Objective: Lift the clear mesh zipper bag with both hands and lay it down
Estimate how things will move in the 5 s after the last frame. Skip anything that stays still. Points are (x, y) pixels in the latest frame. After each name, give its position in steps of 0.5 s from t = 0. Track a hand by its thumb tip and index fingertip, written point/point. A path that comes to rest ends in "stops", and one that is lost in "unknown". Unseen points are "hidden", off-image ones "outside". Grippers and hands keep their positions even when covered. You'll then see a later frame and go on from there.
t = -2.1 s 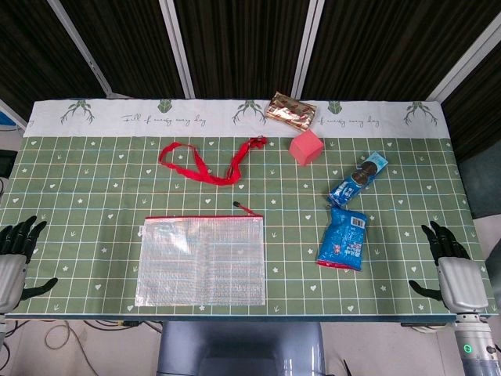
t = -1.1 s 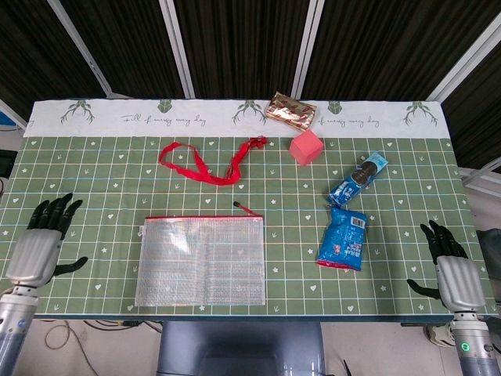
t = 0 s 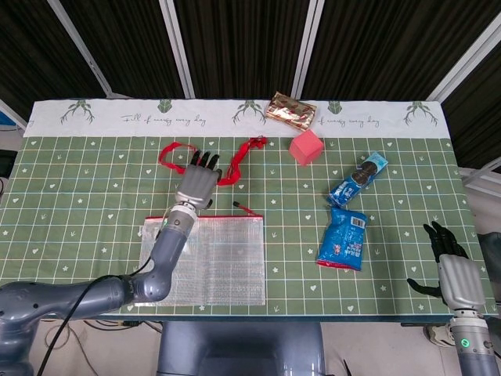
clear mesh zipper bag: (201, 261) (201, 261) (201, 261) (201, 261) (201, 261) (202, 260) (210, 254) (223, 246) (226, 244) (230, 240) (231, 240)
left hand: (211, 203)/(220, 173) (236, 204)/(242, 184) (240, 205)/(250, 193) (240, 205)/(247, 199) (239, 204)/(244, 201) (245, 203)/(250, 199) (260, 199)/(266, 193) (271, 195)/(275, 186) (270, 192)/(274, 184) (269, 188)/(273, 181) (268, 187)/(272, 181)
right hand: (407, 280)/(423, 225) (407, 280)/(424, 226) (407, 280)/(425, 226) (407, 280)/(426, 226) (407, 281)/(425, 227) (405, 282)/(423, 228) (391, 276)/(408, 225) (347, 249)/(357, 215) (295, 223)/(303, 199) (270, 213)/(278, 193) (267, 210)/(275, 195)

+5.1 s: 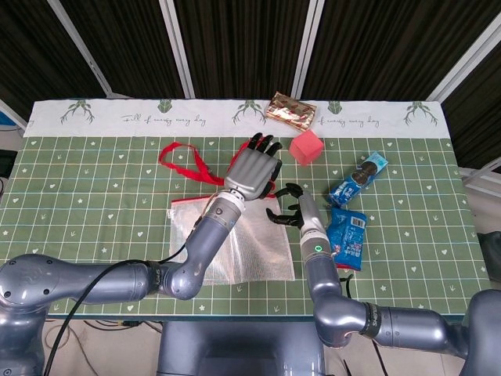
clear mesh zipper bag: (231, 240) (231, 240) (231, 240) (232, 240) (233, 239) (237, 237) (246, 241) (253, 237) (254, 221) (252, 205) (245, 192)
left hand: (268, 187)/(272, 181) (269, 188)/(273, 181) (269, 188)/(273, 181) (266, 186)/(269, 180) (261, 185)/(265, 179) (256, 187)/(259, 183) (253, 187)/(256, 183) (247, 184)/(250, 179) (237, 181)/(240, 176) (222, 176)/(225, 170) (190, 166)/(194, 160)
right hand: (267, 209)/(275, 195) (269, 206)/(274, 197) (271, 204)/(274, 198) (272, 202)/(275, 197) (272, 201)/(276, 195) (268, 197)/(272, 190) (269, 190)/(272, 185) (275, 182)/(279, 175) (285, 172)/(289, 167) (298, 164)/(302, 158) (310, 163)/(315, 157)

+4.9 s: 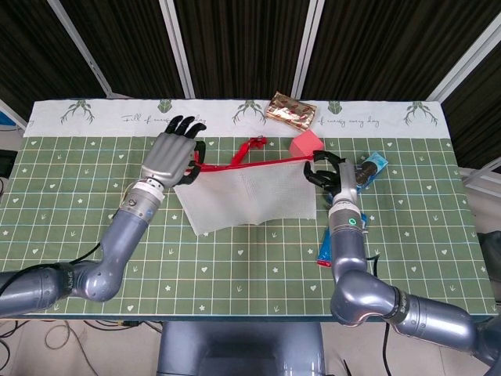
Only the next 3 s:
clear mesh zipper bag: (245, 194) (248, 185) (251, 183) (254, 180) (255, 174) (252, 185) (252, 185)
left hand: (196, 168)/(200, 162) (170, 160)/(173, 153) (160, 152)/(162, 146) (151, 146)/(153, 141) (160, 171)/(168, 123) (149, 190)/(156, 137) (99, 250)/(99, 191)
right hand: (308, 163)/(313, 157) (317, 162)/(323, 157) (324, 161)/(329, 156) (328, 160)/(333, 156) (302, 182)/(342, 146) (322, 197)/(357, 154) (363, 240)/(382, 183)

